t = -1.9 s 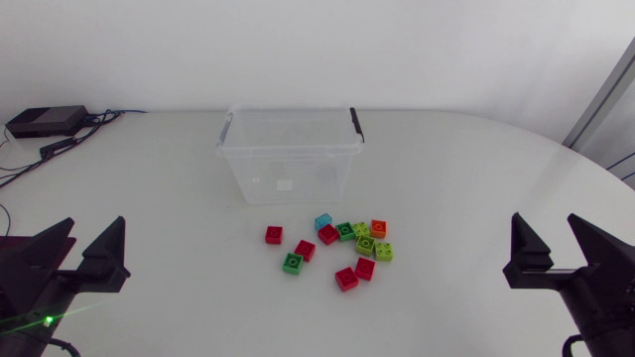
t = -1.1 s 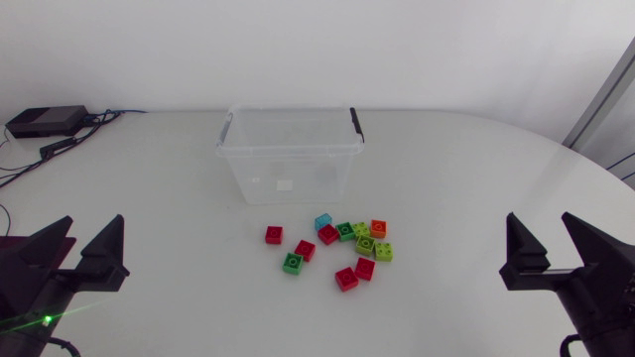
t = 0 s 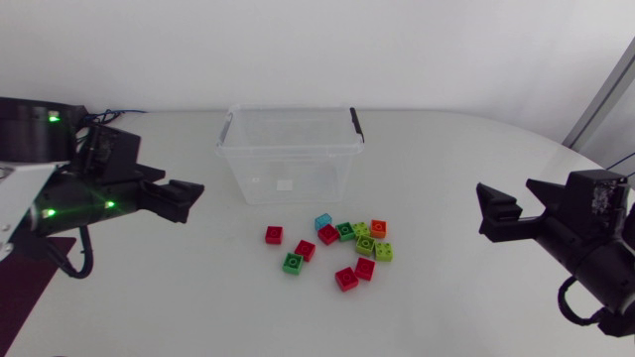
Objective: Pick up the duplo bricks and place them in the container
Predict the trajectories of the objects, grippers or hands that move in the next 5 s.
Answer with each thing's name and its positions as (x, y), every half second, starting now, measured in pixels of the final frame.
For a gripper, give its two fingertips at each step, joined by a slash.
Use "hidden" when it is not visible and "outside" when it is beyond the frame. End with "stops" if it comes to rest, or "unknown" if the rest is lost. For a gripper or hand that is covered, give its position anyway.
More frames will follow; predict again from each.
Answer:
red duplo brick: (274, 235) (274, 235) (274, 235) (274, 242) (273, 239) (267, 196) (260, 153) (265, 147) (279, 165) (288, 176) (288, 176)
lime green duplo brick: (383, 252) (383, 252) (383, 252) (383, 252) (382, 252) (380, 252) (377, 252) (373, 219) (367, 165) (344, 120) (319, 160)
robot's left gripper: (170, 179)/(209, 197) (225, 221)/(238, 257) (259, 216)/(261, 252) (275, 227)/(272, 258) (273, 253)/(269, 268) (254, 212)/(249, 230) (246, 166)/(244, 184) (259, 120)/(266, 133) (248, 100)/(274, 123) (258, 166)/(277, 201) (256, 222)/(281, 252)
robot's right gripper: (469, 192)/(520, 188) (447, 231)/(492, 225) (430, 263)/(463, 236) (405, 279)/(423, 245) (390, 279)/(396, 246) (380, 275)/(385, 245) (371, 271)/(374, 243) (383, 264)/(384, 251) (377, 194)/(381, 180) (339, 133)/(345, 122) (311, 129)/(318, 119)

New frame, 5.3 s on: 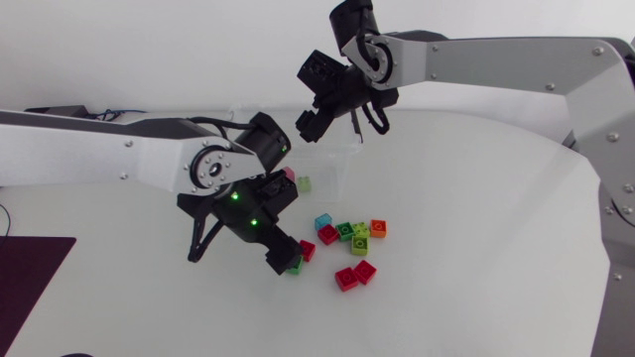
green duplo brick: (293, 264) (292, 264) (292, 264) hidden (264, 188) (269, 141) (275, 169) (276, 178) (277, 179) (277, 179) hidden
orange duplo brick: (378, 229) (378, 229) (378, 229) (378, 229) (378, 229) (377, 230) (382, 192) (351, 146) (318, 120) (312, 165) hidden
robot's left gripper: (264, 240)/(292, 270) (272, 256)/(300, 280) (284, 262)/(301, 276) (278, 260)/(287, 273) (261, 190)/(269, 204) (268, 139)/(277, 149) (260, 121)/(284, 139) (241, 144)/(268, 170) (264, 203)/(284, 236) (280, 240)/(302, 271) (292, 243)/(313, 263)
robot's right gripper: (297, 132)/(315, 108) (339, 115)/(370, 80) (390, 182)/(418, 147) (384, 246)/(391, 209) (376, 247)/(380, 216) (378, 243)/(379, 229) (386, 212)/(388, 200) (342, 132)/(347, 120) (314, 120)/(320, 111) (311, 122)/(331, 98) (361, 161)/(387, 128)

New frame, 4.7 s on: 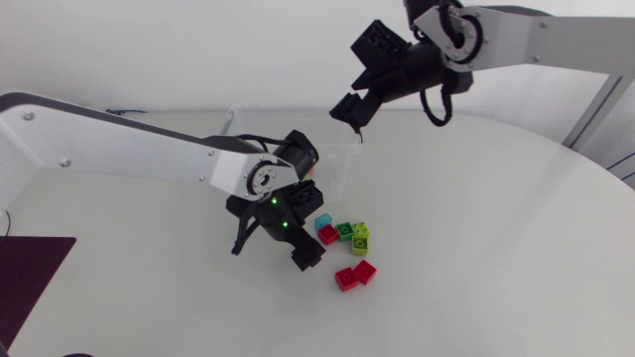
green duplo brick: hidden hidden hidden (277, 179) (277, 179) (277, 182) (276, 187) (276, 192) stops
red duplo brick: hidden (303, 250) hidden (273, 142) (270, 117) (268, 112) (266, 138) (264, 163) hidden (264, 169) hidden
red duplo brick: (364, 272) (364, 272) (364, 272) (364, 272) (365, 268) (369, 261) (375, 248) (382, 235) (374, 159) (337, 112) (322, 160)
robot's left gripper: (288, 239)/(312, 267) (297, 251)/(310, 263) (287, 231)/(298, 241) (266, 144)/(278, 151) (258, 95)/(271, 100) (263, 99)/(275, 104) (267, 109)/(278, 113) (258, 113)/(286, 125) (271, 172)/(292, 210) (279, 223)/(294, 266) (302, 253)/(316, 298)
robot's right gripper: (331, 121)/(355, 93) (375, 192)/(401, 157) (374, 268)/(392, 231) (373, 298)/(392, 264) (361, 293)/(381, 261) (363, 280)/(384, 252) (362, 277)/(374, 259) (377, 259)/(385, 247) (379, 162)/(389, 152) (330, 122)/(340, 114) (325, 114)/(353, 92)

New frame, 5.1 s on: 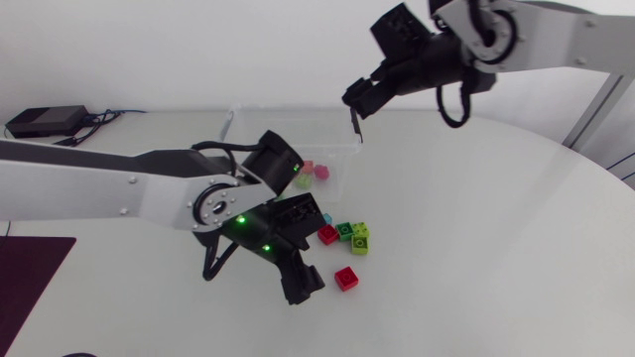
red duplo brick: (346, 279) hidden (346, 279) hidden hidden hidden (272, 172) (278, 174) stops
lime green duplo brick: (359, 245) (359, 245) (359, 245) (359, 245) (359, 245) (359, 245) (359, 246) (358, 247) (361, 251) (371, 215) (356, 160)
robot's left gripper: (307, 253)/(323, 294) (327, 273)/(342, 300) (334, 275)/(348, 299) (325, 274)/(334, 287) (276, 178)/(288, 188) (256, 123)/(269, 130) (224, 110)/(260, 128) (160, 124)/(207, 146) (115, 153)/(170, 174) (77, 176)/(139, 191) (70, 187)/(132, 198)
robot's right gripper: (344, 106)/(375, 83) (412, 160)/(445, 139) (433, 197)/(464, 173) (422, 235)/(445, 206) (382, 286)/(392, 250) (371, 279)/(377, 245) (364, 271)/(368, 240) (358, 269)/(360, 238) (356, 268)/(357, 256) (371, 240)/(373, 225) (345, 148)/(351, 136)

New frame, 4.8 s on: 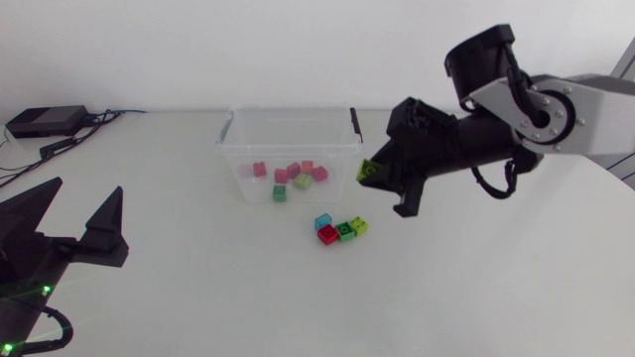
lime green duplo brick: (369, 174) (335, 140) (309, 123) (309, 160) stops
lime green duplo brick: (358, 226) (358, 226) (358, 226) (358, 226) (358, 226) (358, 226) (358, 226) (358, 225) (365, 129) (346, 148) (327, 167)
robot's left gripper: (67, 182)/(130, 193) (58, 190)/(124, 200) (53, 208)/(113, 208) (67, 222)/(122, 219) stops
robot's right gripper: (359, 184)/(364, 170) (327, 123)/(335, 112) (302, 126)/(312, 115) (336, 98)/(367, 74) (372, 193)/(399, 174) (365, 224)/(388, 207) (355, 237)/(377, 219) (354, 237)/(366, 226) (361, 140)/(372, 132) (311, 135)/(326, 125) (345, 161)/(364, 128)

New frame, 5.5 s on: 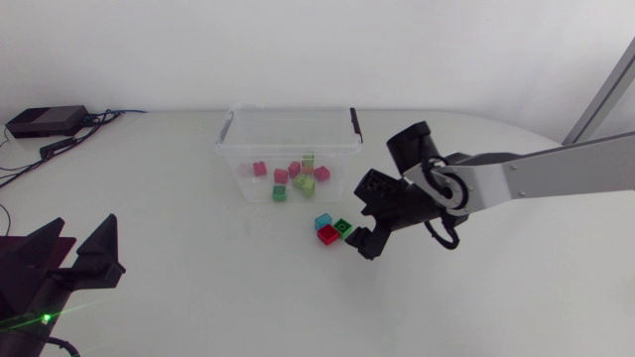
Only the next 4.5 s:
green duplo brick: (342, 228) (342, 190) (342, 152) (342, 114) (335, 167) (332, 188) hidden hidden (332, 188) (332, 188)
red duplo brick: (327, 234) (327, 234) (326, 233) (325, 233) (325, 233) (325, 233) hidden hidden (339, 146) (321, 122)
robot's right gripper: (346, 248)/(364, 219) (337, 240)/(356, 220) (348, 227)/(356, 219) (336, 129)/(347, 121) (309, 136)/(336, 116) (334, 221)/(361, 192) (318, 251)/(341, 226) (319, 244)/(332, 230) (331, 213)/(341, 204) (316, 121)/(328, 113)

